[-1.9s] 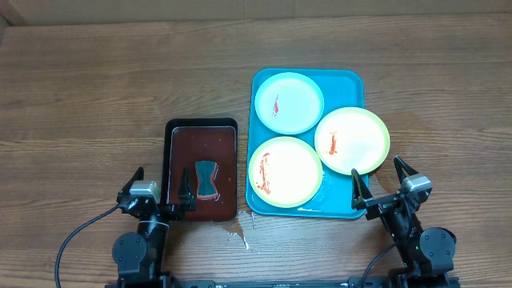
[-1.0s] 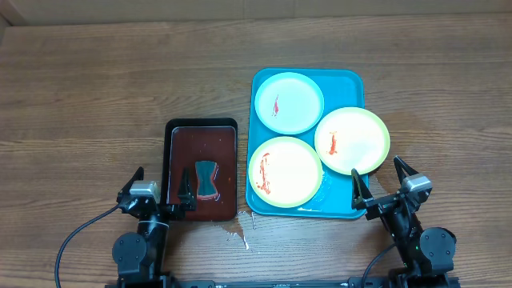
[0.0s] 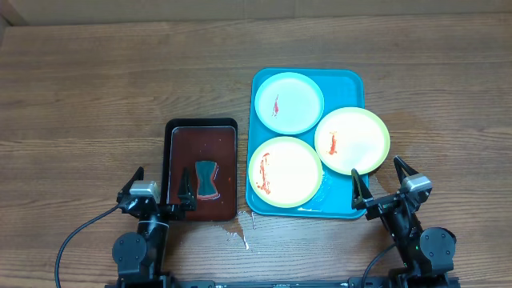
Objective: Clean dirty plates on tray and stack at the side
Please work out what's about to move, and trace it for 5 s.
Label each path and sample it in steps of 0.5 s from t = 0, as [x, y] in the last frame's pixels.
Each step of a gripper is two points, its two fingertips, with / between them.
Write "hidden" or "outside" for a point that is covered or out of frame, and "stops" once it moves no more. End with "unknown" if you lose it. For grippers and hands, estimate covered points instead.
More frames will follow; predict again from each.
green and orange sponge: [206, 180] [206, 180] [206, 180] [206, 180] [206, 180] [206, 180] [206, 180] [204, 174] [201, 163] [199, 157] [198, 156]
yellow plate: [352, 141] [352, 141] [352, 141] [352, 141] [352, 141] [352, 141] [352, 141] [354, 147] [357, 157] [360, 168] [362, 173]
robot's left gripper: [142, 170]/[183, 169] [142, 170]/[183, 169] [146, 168]/[187, 169] [142, 160]/[187, 166] [137, 137]/[181, 133] [166, 152]/[195, 144] [191, 177]/[212, 172] [206, 180]/[206, 180] [203, 166]/[203, 166] [199, 143]/[199, 143] [199, 143]/[199, 143]
robot's right gripper: [354, 170]/[394, 159] [354, 170]/[394, 159] [352, 171]/[392, 158] [354, 173]/[396, 154] [365, 123]/[411, 115] [334, 131]/[370, 130] [333, 159]/[361, 165] [330, 168]/[346, 171] [324, 171]/[339, 173] [318, 182]/[329, 182] [341, 164]/[356, 166]

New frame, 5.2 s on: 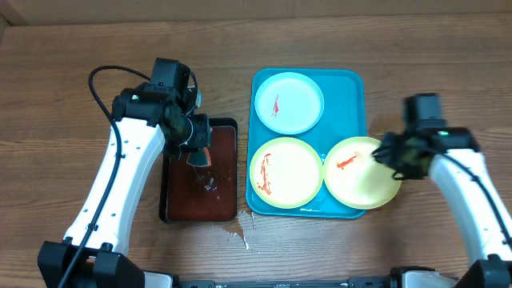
green and orange sponge: [198, 156] [198, 158] [198, 158] [198, 157] [198, 157] [220, 150] [263, 156] [275, 165] [264, 170] [268, 169] [266, 180]
yellow plate: [362, 173] [364, 167] [360, 145] [359, 141] stops
robot's left gripper: [199, 143]/[199, 143] [198, 145]/[198, 145] [198, 145]/[198, 145] [198, 144]/[198, 144] [198, 144]/[198, 144] [209, 137]/[209, 137] [277, 141]/[277, 141] [281, 159]/[282, 159] [257, 164]/[257, 164] [279, 162]/[279, 162] [265, 176]/[265, 176]
robot's right gripper: [378, 156]/[395, 164] [395, 179]/[396, 181] [383, 157]/[391, 162] [369, 149]/[385, 156] [318, 168]/[335, 168] [323, 174]/[323, 174] stops

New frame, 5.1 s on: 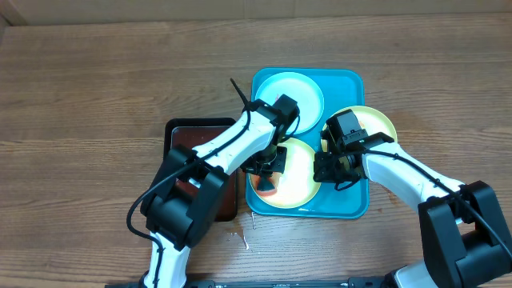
green and orange sponge: [266, 182] [263, 167] [266, 164] [272, 169] [278, 174] [276, 173] [269, 168] [274, 163] [285, 171] [274, 174] [241, 166]
yellow plate: [286, 173] [286, 167] [287, 164] stops
robot's left gripper: [263, 174]/[263, 174] [258, 155]/[258, 155] [272, 146]/[272, 146] [288, 169]/[288, 169] [284, 165]/[284, 165] [289, 170]/[289, 170] [259, 159]/[259, 159] [277, 152]/[277, 153] [298, 166]/[298, 166] [267, 168]/[267, 168] [271, 151]/[271, 151]

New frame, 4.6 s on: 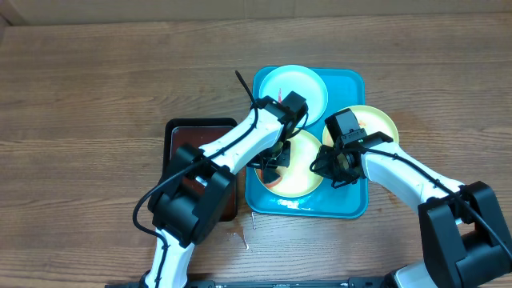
green and orange sponge: [271, 174] [234, 164] [204, 160] [201, 176] [201, 174] [200, 173] hidden hidden hidden hidden hidden
yellow plate: [289, 163] [289, 164] [290, 165] [284, 169] [250, 160] [215, 151] [208, 144] [210, 144] [209, 143] [205, 148] [203, 151]
robot's left gripper: [264, 167]/[264, 167] [258, 142]/[258, 142] [199, 154]/[199, 154] [186, 164]/[209, 158] [121, 126]/[160, 101] [117, 136]/[157, 110] stops
robot's right gripper: [325, 172]/[325, 172] [326, 173]/[326, 173] [324, 173]/[324, 173] [332, 173]/[332, 173] [300, 126]/[300, 126] [257, 135]/[257, 135] [249, 137]/[249, 137] [247, 138]/[247, 138] [246, 136]/[246, 136] [239, 141]/[239, 141] [237, 143]/[237, 143]

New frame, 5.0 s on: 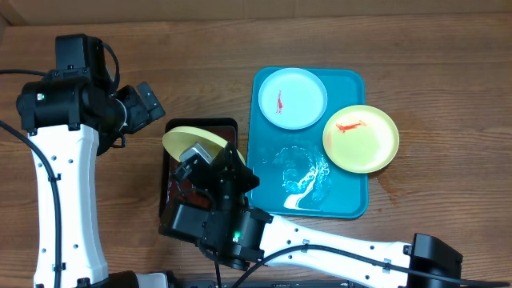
yellow plate: [203, 151] [287, 138] [371, 124] [455, 110] [417, 134] [403, 134] stops
yellow plate: [361, 139] [361, 139] [361, 139] [361, 139] [357, 139] [355, 139] [361, 143] [366, 145] [366, 145] [362, 143] [317, 157]
robot's right gripper: [237, 143]/[237, 143] [253, 128]/[253, 127] [407, 77]/[407, 77] [480, 144]/[481, 144] [433, 164]/[433, 164] [415, 130]/[429, 141] [379, 148]/[393, 153] [380, 149]/[393, 155] [391, 149]/[407, 157] [395, 162]/[395, 162] [350, 153]/[350, 153]

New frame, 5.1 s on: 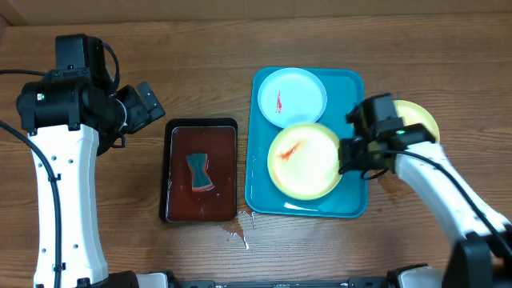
green and orange sponge: [200, 173] [200, 173] [200, 173] [200, 173] [199, 172] [195, 166] [192, 161] [190, 158] [198, 151] [206, 145] [297, 140]
yellow plate: [306, 161] [305, 165] [305, 169] [305, 172] stops
robot's left gripper: [117, 136]/[156, 111] [123, 136]/[162, 110] [174, 161]/[204, 152] [189, 174]/[205, 169] [192, 179]/[202, 175] [195, 173]/[195, 172] [190, 153]/[190, 153] [188, 152]/[188, 152] [201, 146]/[201, 146] [205, 137]/[205, 137] [299, 131]/[299, 131]
robot's right gripper: [343, 161]/[343, 161] [335, 162]/[346, 161] [340, 157]/[352, 158] [340, 158]/[352, 159] [340, 160]/[351, 162] [346, 161]/[357, 163] [345, 161]/[360, 163] [335, 172]/[345, 173] [337, 175]/[337, 175] stops

